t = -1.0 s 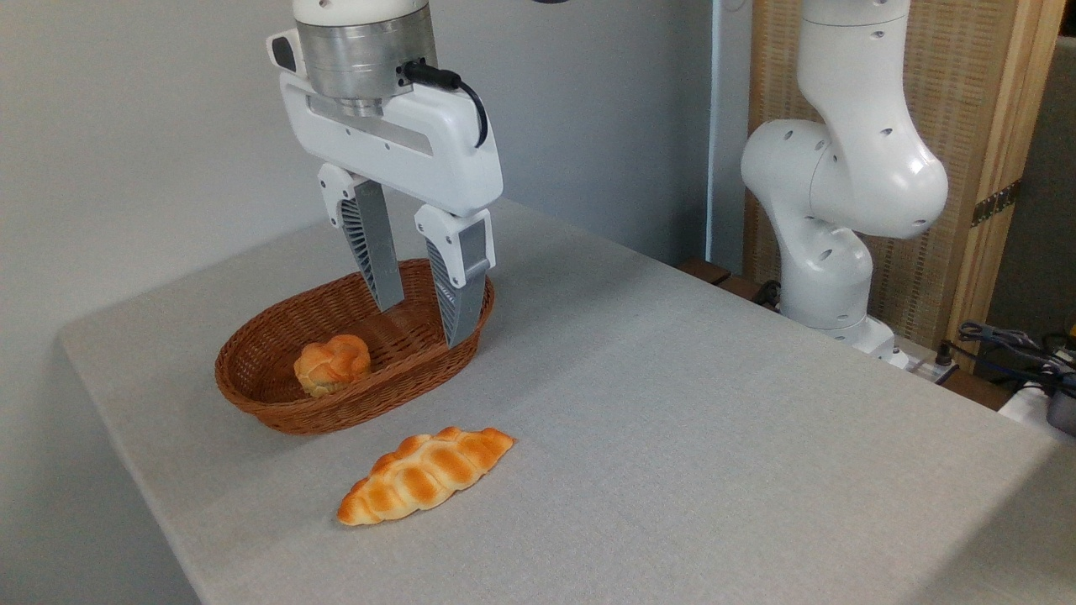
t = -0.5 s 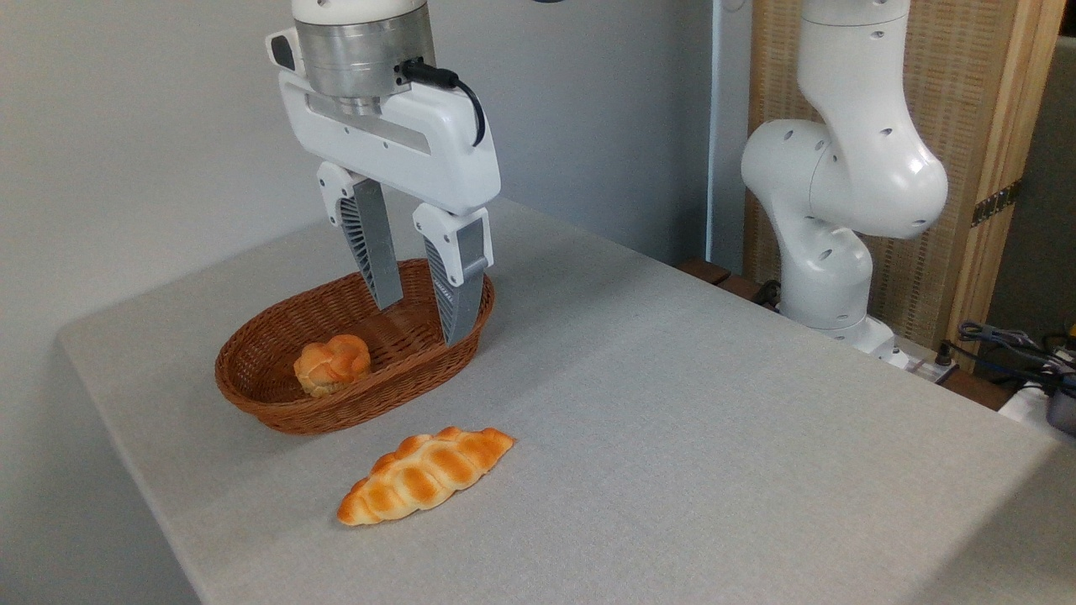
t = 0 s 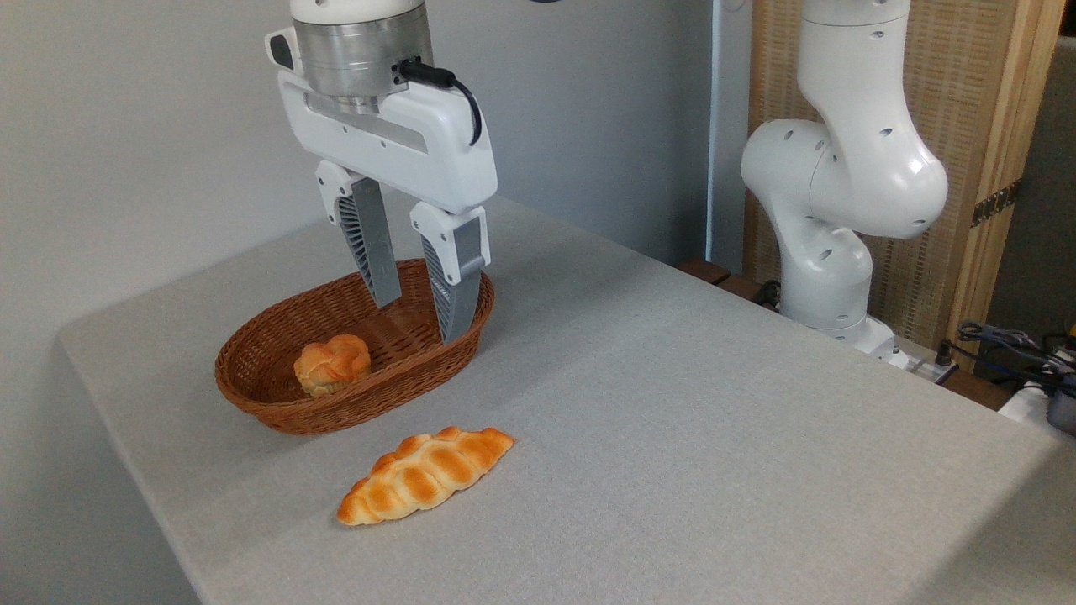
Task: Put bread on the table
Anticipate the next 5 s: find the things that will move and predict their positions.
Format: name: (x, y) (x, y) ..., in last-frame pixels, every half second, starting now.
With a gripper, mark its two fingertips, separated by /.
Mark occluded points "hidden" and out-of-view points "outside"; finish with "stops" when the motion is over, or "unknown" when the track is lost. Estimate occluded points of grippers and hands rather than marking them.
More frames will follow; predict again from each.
round bread roll: (333, 366) (333, 366) (333, 366) (333, 366) (332, 368) (334, 362) (392, 345) (526, 333) (548, 375) (573, 430) (573, 430)
robot gripper: (387, 302)/(454, 338) (318, 287)/(368, 328) (321, 314)/(365, 353) (325, 340)/(362, 377) (331, 355)/(353, 384) (331, 346)/(351, 371) (388, 327)/(404, 349) (525, 318)/(533, 338) (545, 366)/(557, 387) (545, 358)/(563, 397) (473, 316)/(506, 358)

